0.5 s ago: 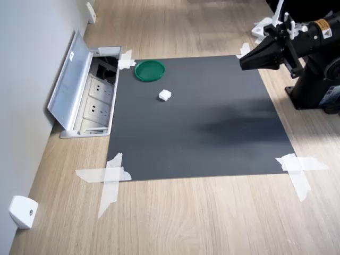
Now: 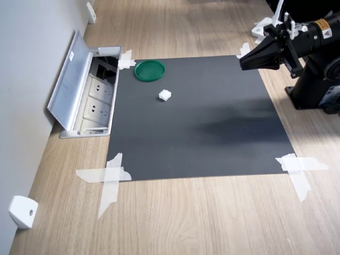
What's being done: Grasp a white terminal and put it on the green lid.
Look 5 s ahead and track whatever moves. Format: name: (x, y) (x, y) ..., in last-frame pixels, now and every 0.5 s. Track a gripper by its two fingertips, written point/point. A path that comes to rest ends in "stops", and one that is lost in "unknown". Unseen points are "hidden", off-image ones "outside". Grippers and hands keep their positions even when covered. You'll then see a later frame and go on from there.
white terminal block: (165, 95) (165, 95) (165, 95) (165, 95) (165, 95) (165, 95) (165, 95) (165, 95) (164, 93) (164, 91) (149, 56)
gripper: (244, 67)/(244, 67) (248, 60)/(248, 60) (222, 42)/(222, 42) (194, 47)/(194, 47) (190, 44)/(181, 40) (186, 61)/(161, 48) (178, 86)/(154, 74) (181, 98)/(158, 88) (180, 101)/(158, 91) (173, 98)/(164, 94) (157, 61)/(149, 56)

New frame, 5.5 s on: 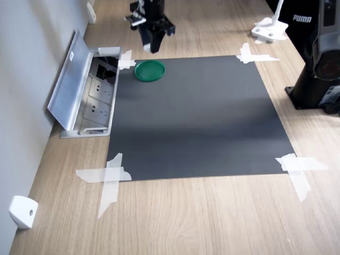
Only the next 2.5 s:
white terminal block: (149, 47) (151, 63) (152, 66) stops
gripper: (156, 53)/(149, 48) (156, 68)/(151, 63) (158, 73)/(150, 66) (146, 46)/(135, 31) (142, 24)/(141, 22) (198, 12)/(198, 12)

